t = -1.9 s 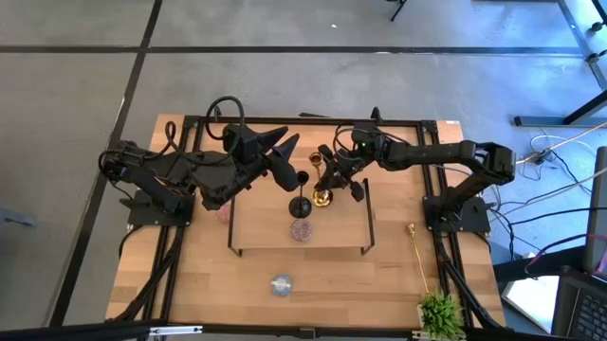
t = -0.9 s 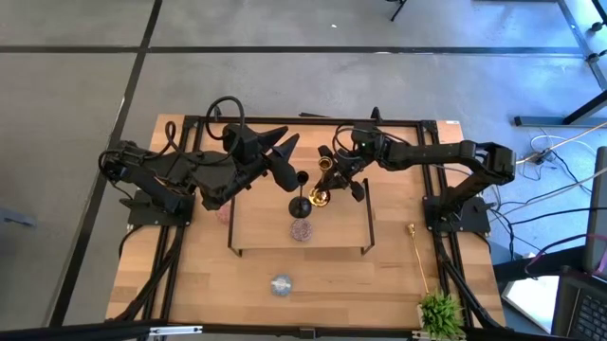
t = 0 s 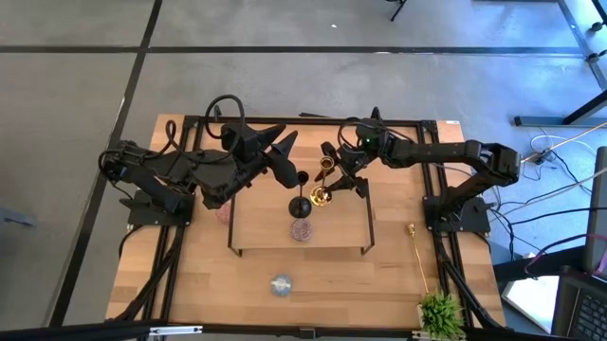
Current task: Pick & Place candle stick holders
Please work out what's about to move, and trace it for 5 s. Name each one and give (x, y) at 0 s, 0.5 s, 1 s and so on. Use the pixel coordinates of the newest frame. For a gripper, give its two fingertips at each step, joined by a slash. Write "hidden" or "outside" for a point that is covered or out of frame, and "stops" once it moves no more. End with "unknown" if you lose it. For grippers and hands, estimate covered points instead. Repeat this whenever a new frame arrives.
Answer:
robot's left gripper: (285, 126)/(296, 132) (285, 126)/(296, 132) (264, 108)/(275, 114) (239, 104)/(249, 111) (240, 145)/(246, 156) (225, 188)/(228, 199) (218, 213)/(222, 223) (249, 286)/(250, 297) (273, 335)/outside (272, 320)/(273, 334) (285, 300)/(287, 321)
robot's right gripper: (322, 191)/(314, 181) (334, 182)/(327, 172) (358, 155)/(355, 142) (383, 143)/(381, 131) (381, 162)/(375, 151) (372, 193)/(365, 183) (375, 211)/(366, 200) (389, 260)/(375, 248) (394, 290)/(380, 275) (391, 293)/(378, 278) (388, 289)/(376, 274)

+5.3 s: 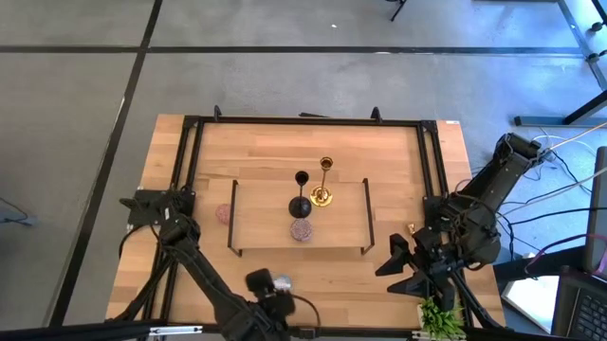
robot's left gripper: (279, 291)/(285, 310) (265, 290)/(279, 302) (273, 280)/(288, 293) (274, 278)/(290, 292) (272, 281)/(288, 294) (274, 277)/(290, 290) (273, 278)/(288, 291) (278, 280)/(291, 293) (287, 287)/(298, 299) (290, 295)/(301, 308) (291, 298)/(298, 307)

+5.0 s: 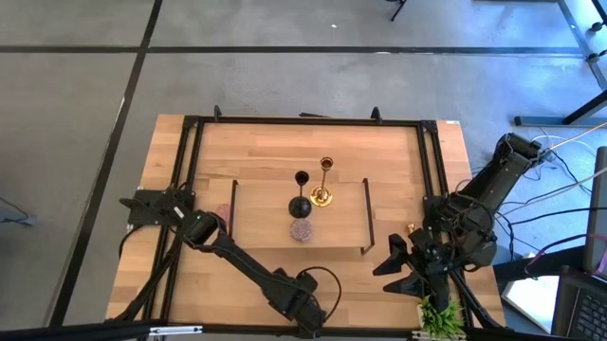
round silver-blue candle tin: hidden hidden hidden hidden hidden (339, 271) (340, 269) (341, 268) (338, 264) (332, 260) (306, 254)
robot's left gripper: (291, 298)/(298, 307) (295, 297)/(302, 307) (278, 287)/(285, 298) (290, 247)/(298, 256) (338, 260)/(343, 267) (349, 271)/(351, 277) (350, 269)/(351, 276) (353, 265)/(353, 271) (345, 261)/(349, 268) (345, 259)/(349, 266) (307, 249)/(314, 256)
robot's right gripper: (383, 289)/(374, 274) (383, 289)/(373, 274) (381, 280)/(372, 261) (377, 272)/(371, 252) (350, 299)/(356, 263) (348, 295)/(362, 258) (346, 295)/(360, 258) (343, 295)/(356, 258) (344, 288)/(359, 252) stops

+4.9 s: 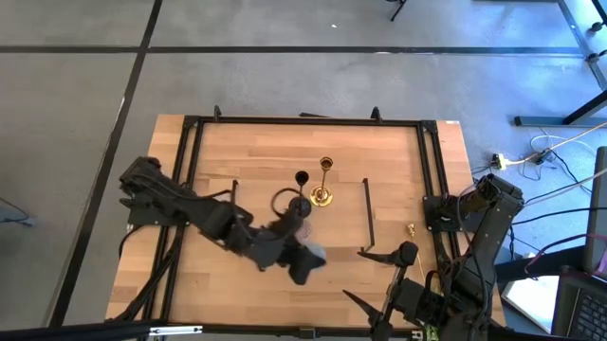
round silver-blue candle tin: (312, 256) (281, 249) (298, 274) (295, 253) (303, 258) (306, 254) (306, 252) (307, 252) (306, 252) (306, 252) (314, 254)
robot's left gripper: (318, 255)/(325, 262) (286, 243)/(293, 250) (310, 271)/(312, 276) (307, 254)/(304, 253) (315, 259)/(313, 258) (319, 254)/(317, 254) stops
robot's right gripper: (344, 289)/(359, 252) (343, 287)/(358, 251) (332, 291)/(342, 256) (334, 288)/(344, 253) (318, 282)/(325, 249) (308, 273)/(316, 242) (300, 270)/(308, 238) (295, 267)/(303, 236) (295, 263)/(300, 238) (295, 265)/(300, 240) (302, 264)/(310, 240)

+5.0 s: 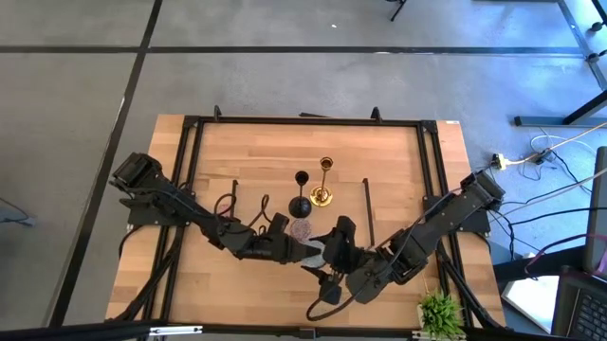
round silver-blue candle tin: (314, 254) (340, 254) (348, 252) (343, 245) (324, 234) (329, 232) stops
robot's left gripper: (320, 253)/(319, 252) (321, 245)/(322, 244) (313, 231)/(310, 231) (260, 194)/(255, 198) (241, 203)/(234, 208) (238, 206)/(232, 211) (239, 205)/(233, 211) (237, 208)/(231, 214) (236, 211)/(230, 217) (234, 214)/(227, 221) (230, 225)/(221, 235)
robot's right gripper: (302, 264)/(310, 240) (324, 263)/(334, 241) (344, 256)/(357, 237) (323, 244)/(337, 231) (309, 236)/(325, 223) (318, 231)/(334, 221) (317, 233)/(333, 223) (316, 236)/(336, 224) (319, 232)/(339, 220) (313, 222)/(334, 211) (315, 275)/(319, 268)

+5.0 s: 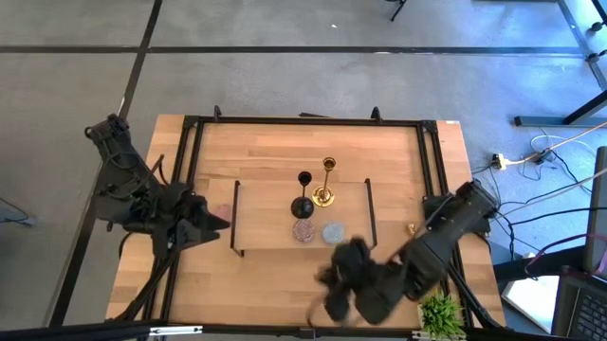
robot's left gripper: (230, 225)/(221, 235) (230, 234)/(221, 246) (239, 251)/(233, 264) (239, 223)/(241, 233) stops
robot's right gripper: (315, 275)/(319, 268) outside (364, 330)/(364, 330) (340, 260)/(340, 260) (330, 251)/(330, 251) (344, 249)/(345, 248) (340, 242)/(340, 242) (341, 238)/(342, 238) (339, 232)/(340, 232) (333, 242)/(333, 242) (326, 238)/(326, 238)

